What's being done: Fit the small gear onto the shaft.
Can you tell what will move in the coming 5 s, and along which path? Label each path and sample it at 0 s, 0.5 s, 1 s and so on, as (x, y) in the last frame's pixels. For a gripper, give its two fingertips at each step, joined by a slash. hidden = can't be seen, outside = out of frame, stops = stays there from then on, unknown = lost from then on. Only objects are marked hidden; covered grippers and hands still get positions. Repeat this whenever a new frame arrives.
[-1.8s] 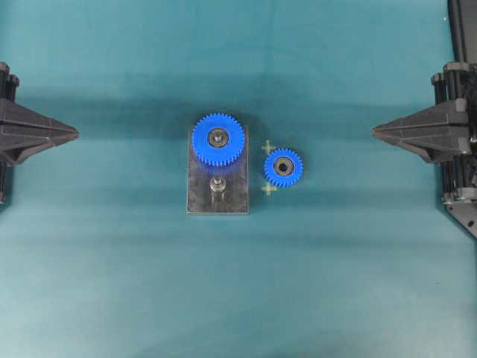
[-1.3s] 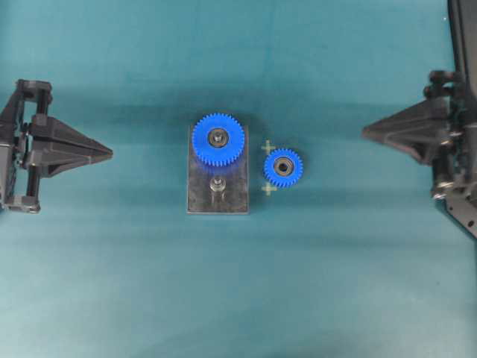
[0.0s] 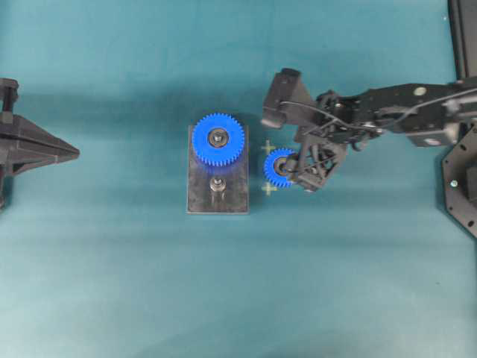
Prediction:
small blue gear: (283, 167) (283, 167) (279, 170) (245, 176) (218, 180) stops
robot's right gripper: (284, 175)/(297, 141) (284, 172)/(297, 139) (282, 169)/(287, 155) (226, 165)/(232, 150) (219, 179)/(224, 163) (218, 177)/(223, 161) (215, 183)/(225, 150) (214, 166)/(214, 166) (238, 179)/(238, 179) (224, 164)/(224, 164) (212, 157)/(212, 157)

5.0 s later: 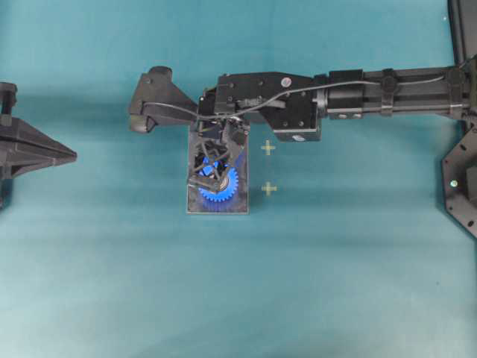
robot's right gripper: (212, 157)/(212, 157) (238, 194)/(238, 194) (210, 173)/(210, 173) (216, 169)/(216, 169) (230, 192)/(230, 192) (216, 158)/(216, 158) (248, 194)/(248, 194) (222, 172)/(222, 172) (242, 203)/(242, 203) (255, 162)/(255, 162) (270, 161)/(270, 161)

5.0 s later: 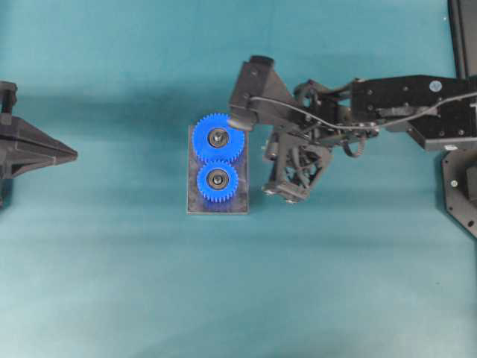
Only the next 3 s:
robot's right gripper: (270, 161)/(270, 161) (262, 162)/(262, 162) (263, 162)/(263, 162) (266, 173)/(269, 161) (266, 178)/(271, 158) (266, 177)/(270, 157) unknown

